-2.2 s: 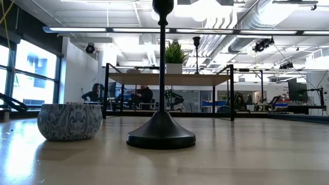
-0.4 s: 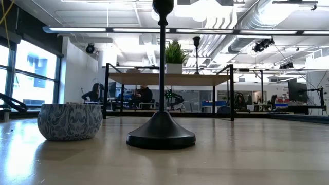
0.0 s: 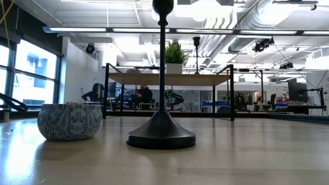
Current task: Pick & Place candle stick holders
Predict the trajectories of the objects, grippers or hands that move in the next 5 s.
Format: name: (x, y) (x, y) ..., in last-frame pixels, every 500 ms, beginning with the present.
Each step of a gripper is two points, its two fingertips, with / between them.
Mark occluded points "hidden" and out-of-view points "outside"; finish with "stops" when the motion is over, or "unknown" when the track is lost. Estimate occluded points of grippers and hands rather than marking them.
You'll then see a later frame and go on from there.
black candlestick holder: hidden hidden hidden hidden hidden hidden hidden hidden hidden (113, 27) (133, 33)
robot's left gripper: outside outside outside outside outside outside outside outside outside outside (116, 5)/outside

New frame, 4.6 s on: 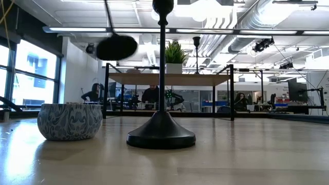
black candlestick holder: (113, 27) (138, 35) (170, 37) (181, 34) (184, 32) (185, 32) (185, 31) (184, 31) (186, 33) (196, 30) (213, 18)
robot's left gripper: outside (122, 4)/outside (148, 2)/outside (156, 2)/outside (158, 1)/outside (158, 2)/outside (158, 2)/outside (158, 2)/outside (157, 5)/outside outside outside
robot's right gripper: outside outside outside outside/(168, 11) (167, 5)/(166, 16) (167, 5)/(166, 16) (169, 5)/(168, 13) (168, 9)/(168, 10) (169, 10)/(169, 11) (178, 17)/(178, 18) outside

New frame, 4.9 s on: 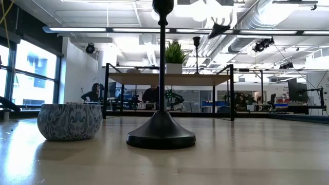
black candlestick holder: (213, 18) (209, 17) (209, 30) (208, 44) (206, 49) (204, 51) (204, 51) (208, 51) stops
robot's right gripper: outside outside (206, 19)/(207, 20) (201, 31)/(201, 32) (203, 40)/(203, 40) (197, 43)/(197, 43) (194, 40)/(195, 40) (200, 39)/(201, 39) (204, 36)/(204, 37) (200, 38)/(200, 39) (202, 43)/(202, 43)

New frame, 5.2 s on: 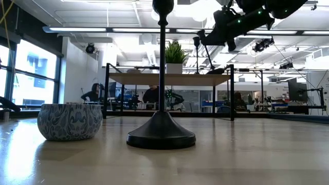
robot's right gripper: (202, 44)/(202, 44) (202, 45)/(203, 46) (202, 47)/(203, 49) (201, 44)/(204, 49) (201, 40)/(205, 47) (210, 36)/(215, 42) (218, 36)/(221, 44) (239, 4)/(235, 22) outside/(234, 13) outside/(234, 14) outside/(270, 19)

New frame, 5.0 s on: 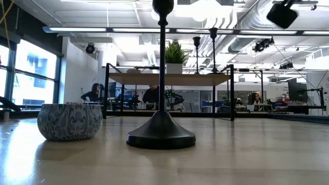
robot's right gripper: outside/(270, 19) outside/(313, 8) outside outside outside outside outside outside outside outside outside

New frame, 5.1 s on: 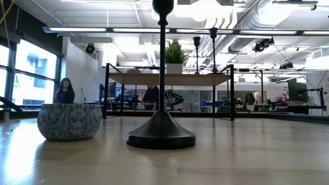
robot's right gripper: outside outside outside outside outside outside outside outside outside/(306, 22) outside outside/(227, 1)

